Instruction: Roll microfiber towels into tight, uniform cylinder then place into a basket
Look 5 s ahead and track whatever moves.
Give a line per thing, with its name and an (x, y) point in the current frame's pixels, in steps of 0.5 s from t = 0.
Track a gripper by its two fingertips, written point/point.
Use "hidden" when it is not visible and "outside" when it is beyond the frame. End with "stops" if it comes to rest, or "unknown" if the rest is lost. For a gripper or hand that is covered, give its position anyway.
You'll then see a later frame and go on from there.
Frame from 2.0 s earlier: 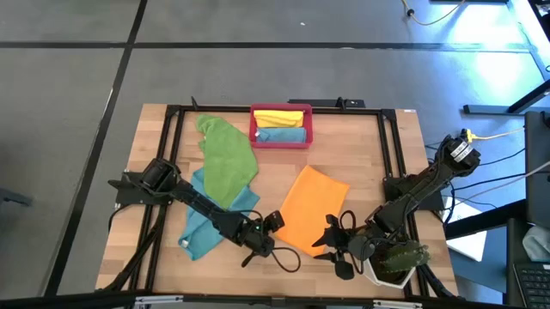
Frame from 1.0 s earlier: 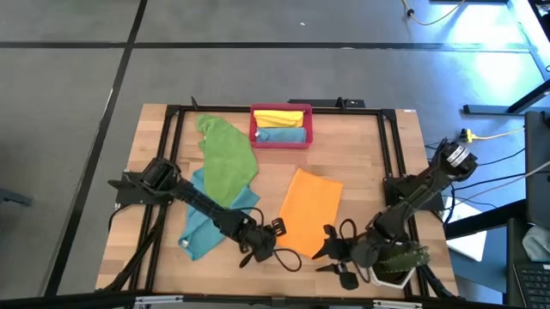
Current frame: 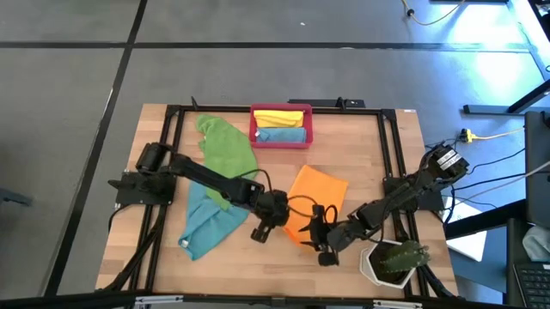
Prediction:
orange microfiber towel: (313, 207) (315, 202) (315, 199) (315, 199) (315, 199) (315, 199) (315, 199) (313, 203) (306, 211) (290, 225) (286, 219)
robot's left gripper: (281, 226)/(281, 226) (287, 208)/(287, 208) (288, 202)/(288, 202) (288, 201)/(288, 201) (288, 201)/(288, 201) (288, 201)/(288, 201) (286, 201)/(286, 201) (283, 202)/(283, 202) (271, 234)/(271, 234) (266, 240)/(266, 240) (267, 200)/(267, 200)
robot's right gripper: (301, 243)/(300, 233) (301, 238)/(301, 227) (300, 233)/(302, 219) (302, 231)/(305, 217) (299, 235)/(303, 222) (298, 242)/(302, 229) (302, 246)/(305, 236) (308, 238)/(309, 237) (312, 251)/(312, 250) (312, 253)/(313, 253) (315, 215)/(315, 215)

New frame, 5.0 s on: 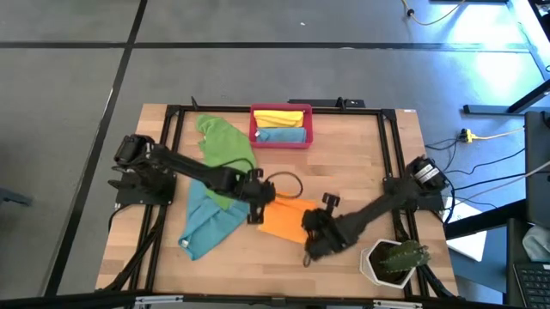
orange microfiber towel: (286, 219) (282, 212) (283, 209) (284, 209) (284, 209) (284, 209) (284, 209) (284, 209) (284, 209) (287, 203) (290, 197)
robot's left gripper: (267, 200)/(267, 200) (267, 189)/(267, 189) (270, 179)/(270, 185) (264, 178)/(264, 185) (263, 193)/(262, 199) (258, 197)/(258, 202) (260, 180)/(260, 184) (259, 171)/(261, 175) (261, 178)/(262, 183) (264, 181)/(265, 185) (268, 196)/(268, 201)
robot's right gripper: (315, 215)/(315, 215) (310, 204)/(310, 204) (314, 204)/(317, 197) (312, 207)/(315, 200) (289, 228)/(289, 227) (285, 218)/(285, 218) (281, 211)/(281, 210) (282, 220)/(282, 220) (280, 212)/(280, 211) (302, 197)/(302, 197) (297, 204)/(297, 203)

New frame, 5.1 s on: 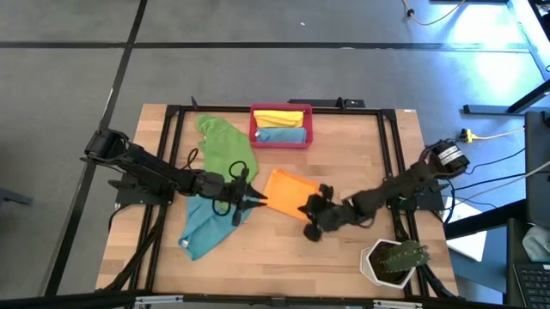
orange microfiber towel: (290, 196) (290, 195) (290, 195) (291, 195) (292, 194) (294, 193) (294, 192) (295, 192) (294, 201) (292, 209) (290, 213)
robot's left gripper: (268, 200)/(267, 204) (262, 198)/(262, 206) (261, 197)/(261, 208) (269, 198)/(269, 209) (277, 201)/(277, 211) (271, 206)/(268, 215) (270, 200)/(267, 208) (270, 203)/(269, 206) (266, 214)/(266, 214) (268, 222)/(268, 222) (267, 228)/(267, 228)
robot's right gripper: (299, 211)/(299, 210) (302, 227)/(303, 220) (307, 225)/(308, 212) (307, 221)/(308, 211) (309, 216)/(310, 211) (313, 211)/(313, 211) (313, 212)/(313, 212) (313, 213)/(313, 212) (312, 221)/(312, 220) (312, 226)/(312, 226) (311, 228)/(311, 227)

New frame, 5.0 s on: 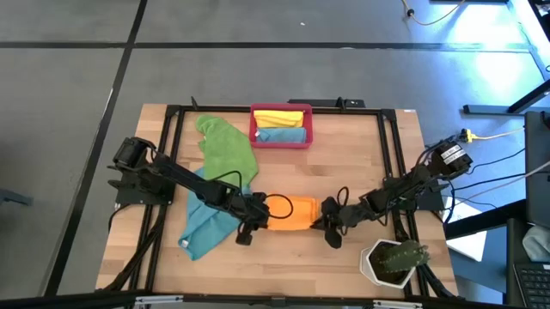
orange microfiber towel: (290, 213) (293, 200) (292, 201) (293, 199) (298, 195) (300, 196) (300, 197) (299, 202) (297, 209) (297, 209) (291, 204)
robot's left gripper: (267, 228)/(267, 228) (271, 214)/(271, 214) (270, 217)/(270, 217) (275, 206)/(274, 213) (282, 215)/(280, 222) (284, 207)/(282, 215) (275, 204)/(274, 211) (274, 215)/(274, 215) (275, 226)/(275, 226) (278, 225)/(278, 225) (269, 215)/(269, 215)
robot's right gripper: (311, 228)/(311, 227) (314, 217)/(314, 216) (313, 216)/(313, 216) (314, 214)/(314, 214) (316, 210)/(316, 210) (316, 216)/(317, 216) (317, 216)/(317, 216) (317, 220)/(318, 219) (316, 222)/(316, 217) (311, 227)/(309, 216) (297, 226)/(297, 216)

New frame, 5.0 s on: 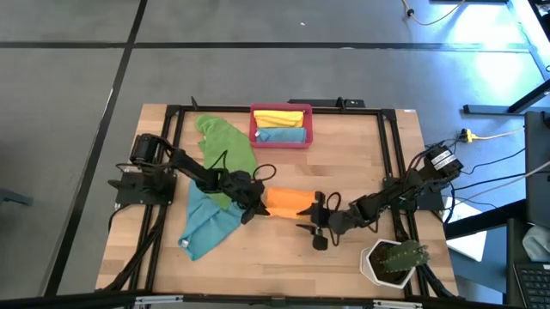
orange microfiber towel: (291, 204) (292, 204) (292, 204) (291, 204) (291, 203) (295, 204) (299, 215) (297, 220) (293, 217) stops
robot's left gripper: (269, 215)/(269, 215) (271, 213)/(271, 214) (274, 203)/(272, 209) (284, 218)/(281, 225) (289, 207)/(286, 213) (288, 213)/(288, 213) (292, 223)/(292, 223) (282, 226)/(282, 226) (288, 222)/(288, 222) (289, 226)/(289, 226) (288, 227)/(288, 228)
robot's right gripper: (297, 226)/(297, 216) (298, 209)/(298, 209) (299, 210)/(299, 209) (299, 208)/(299, 208) (299, 210)/(299, 210) (302, 208)/(302, 207) (307, 211)/(307, 210) (307, 218)/(308, 209) (308, 237)/(307, 226) (301, 237)/(300, 223) (304, 229)/(303, 224)

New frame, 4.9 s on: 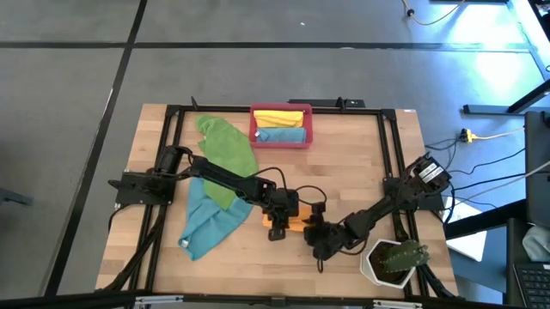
robot's left gripper: (288, 228)/(288, 228) (290, 221)/(289, 226) (293, 206)/(291, 216) (291, 218)/(288, 227) (291, 215)/(287, 223) (290, 217)/(286, 225) stops
robot's right gripper: (303, 230)/(303, 221) (304, 228)/(304, 226) (303, 226)/(303, 225) (305, 225)/(305, 225) (305, 225)/(305, 223) (300, 228)/(301, 216) (301, 220)/(304, 204) (302, 230)/(303, 220) (304, 221)/(304, 219) (301, 229)/(302, 217) (303, 224)/(303, 224)

